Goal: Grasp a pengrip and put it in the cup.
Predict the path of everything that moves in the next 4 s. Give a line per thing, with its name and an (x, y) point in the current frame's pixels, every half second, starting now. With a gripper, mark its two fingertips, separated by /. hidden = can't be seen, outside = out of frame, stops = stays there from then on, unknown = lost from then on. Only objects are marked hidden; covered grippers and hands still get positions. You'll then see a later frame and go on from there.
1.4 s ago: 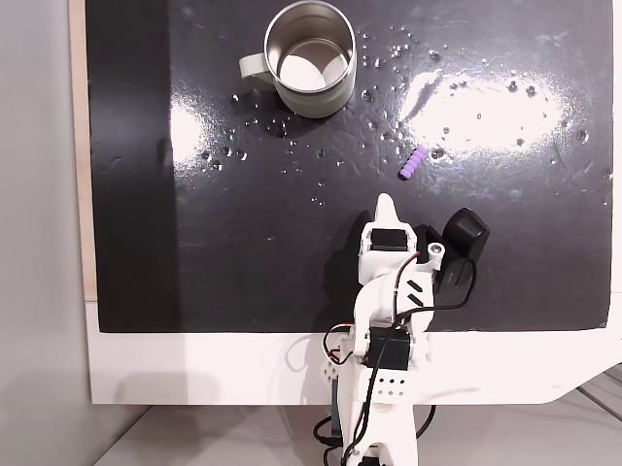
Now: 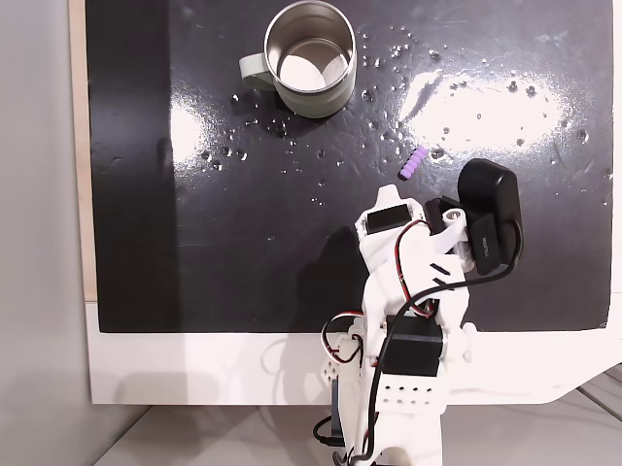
gripper: (395, 198)/(395, 198) (417, 179)/(417, 179) (428, 164)/(419, 151) (427, 172)/(409, 151) (420, 167)/(415, 162) (423, 163)/(423, 162) (378, 110)/(377, 109) (339, 72)/(339, 71) (316, 61)/(316, 60)

